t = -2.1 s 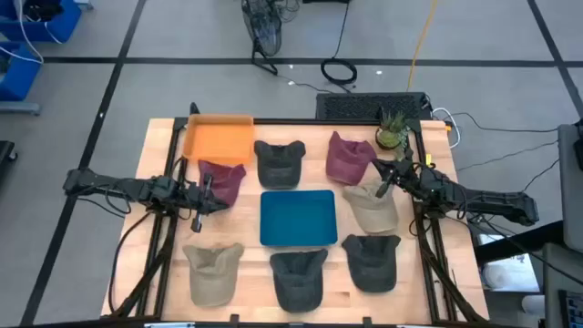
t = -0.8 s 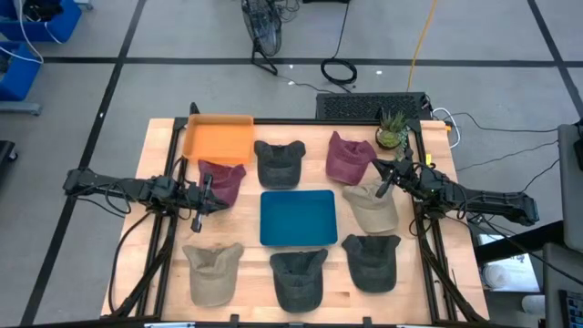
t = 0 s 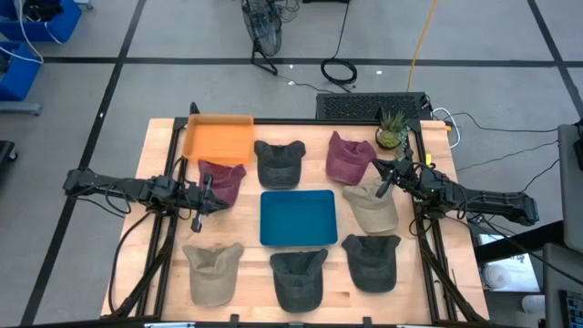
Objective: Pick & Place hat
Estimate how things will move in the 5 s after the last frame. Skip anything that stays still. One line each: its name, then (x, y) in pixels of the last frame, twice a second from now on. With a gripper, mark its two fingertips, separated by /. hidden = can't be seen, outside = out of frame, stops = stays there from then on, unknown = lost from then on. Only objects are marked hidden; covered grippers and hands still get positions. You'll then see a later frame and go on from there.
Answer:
robot's left gripper: (231, 207)/(230, 208) (231, 207)/(230, 208) (231, 207)/(230, 208) (231, 206)/(230, 208) (225, 194)/(225, 195) (228, 172)/(228, 173) (257, 162)/(258, 164) (273, 156)/(275, 169) (280, 149)/(281, 159) (276, 151)/(278, 165) (278, 153)/(279, 159)
robot's right gripper: (372, 161)/(372, 161) (372, 161)/(372, 161) (372, 161)/(372, 161) (372, 161)/(372, 161) (372, 161)/(372, 161) (377, 154)/(377, 154) (381, 149)/(381, 149) (373, 162)/(373, 162) stops

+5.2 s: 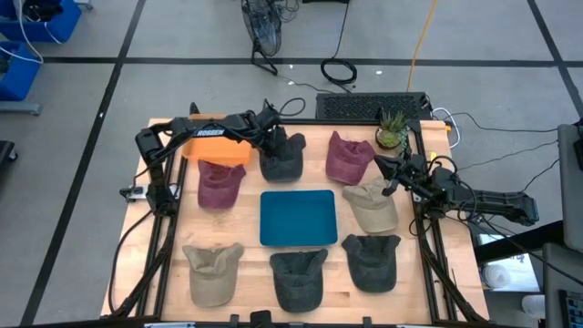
dark gray cap: (281, 158) (288, 164) (294, 176) (299, 210) (295, 218) stops
robot's left gripper: (280, 154)/(280, 156) (283, 153)/(283, 153) (288, 180)/(288, 180) (296, 212)/(296, 212) (295, 213)/(295, 215) (297, 212)/(296, 215) (293, 195)/(292, 210) (242, 176)/(244, 186) (228, 190)/(230, 201) (201, 242)/(201, 254) (215, 261)/(214, 276)
robot's right gripper: (373, 158)/(373, 158) (374, 157)/(374, 157) (378, 154)/(378, 154) (379, 154)/(379, 154) (376, 157)/(376, 157) (376, 157)/(376, 157) (373, 166)/(373, 166) (369, 171)/(369, 171) stops

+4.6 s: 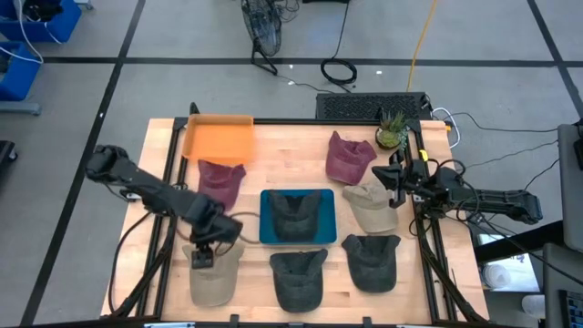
tan cap: (213, 273) (213, 273) (213, 273) (214, 273) (214, 272) (215, 274) (217, 275) (214, 257) (218, 217) (223, 156) (223, 127)
robot's left gripper: (200, 249)/(200, 262) (214, 262)/(214, 276) (209, 267)/(208, 281) (206, 262)/(206, 277) (208, 266)/(208, 272) (211, 270)/(211, 276) (209, 269)/(210, 279) (206, 268)/(206, 269) (213, 221)/(213, 223) (216, 150)/(216, 151) (215, 120)/(215, 121)
robot's right gripper: (370, 170)/(370, 170) (367, 177)/(367, 177) (367, 177)/(367, 177) (365, 181)/(365, 181) stops

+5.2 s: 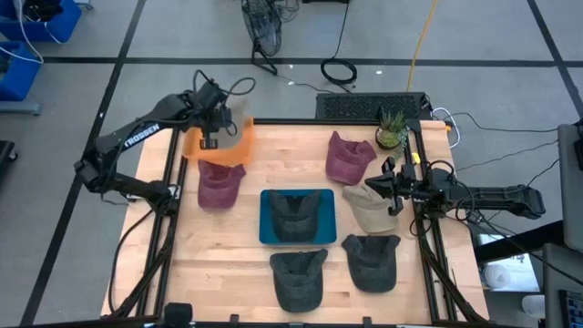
tan cap: (222, 123) (222, 133) stops
robot's left gripper: (217, 123)/(217, 123) (217, 132)/(217, 133) (218, 138)/(218, 139) (218, 137)/(219, 141) (227, 136)/(229, 141) (255, 145)/(256, 150) (252, 157)/(252, 163) (243, 145)/(243, 151) (240, 149)/(239, 154) (246, 172)/(245, 177) (247, 185)/(245, 190)
robot's right gripper: (364, 183)/(364, 183) (363, 179)/(363, 179) (363, 179)/(363, 179) (363, 179)/(363, 179) (363, 179)/(363, 179) (368, 176)/(368, 176) (350, 191)/(350, 191) (302, 224)/(302, 224) (283, 260)/(283, 259) (286, 296)/(286, 288) (293, 284)/(294, 275)

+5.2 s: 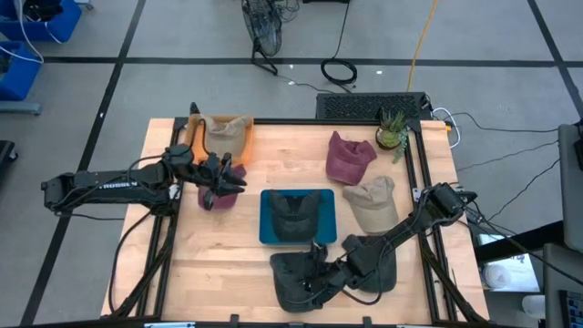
dark gray cap: (299, 280) (299, 280) (300, 280) (295, 262) (290, 244) (292, 234) (295, 224) (294, 217) stops
robot's right gripper: (296, 282)/(297, 274) (294, 284)/(295, 276) (298, 281)/(299, 276) (291, 288)/(291, 288) (289, 246)/(289, 246) (290, 220)/(290, 220) (294, 218)/(294, 218) (294, 213)/(294, 212) (290, 219)/(290, 207) (291, 232)/(292, 224) (289, 231)/(289, 226)

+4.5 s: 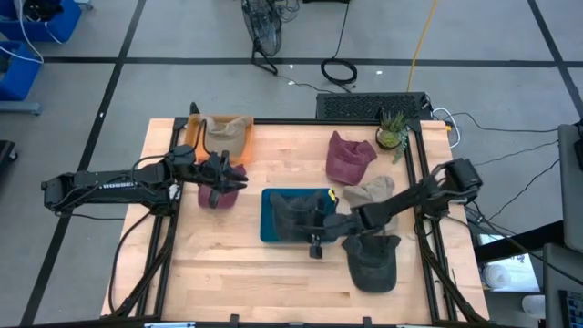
dark gray cap: (372, 262) (372, 262) (372, 262) (372, 262) (372, 262) (372, 262) (371, 263) (369, 268) (351, 284) (308, 247) (302, 229)
robot's right gripper: (291, 232)/(292, 224) (289, 231)/(289, 226) (289, 233)/(289, 227) (290, 230)/(290, 225) (327, 257)/(327, 251) (368, 270)/(369, 265) (375, 268)/(376, 259) (372, 270)/(374, 262) (355, 289)/(355, 288) (316, 247)/(316, 246) (302, 224)/(302, 223)

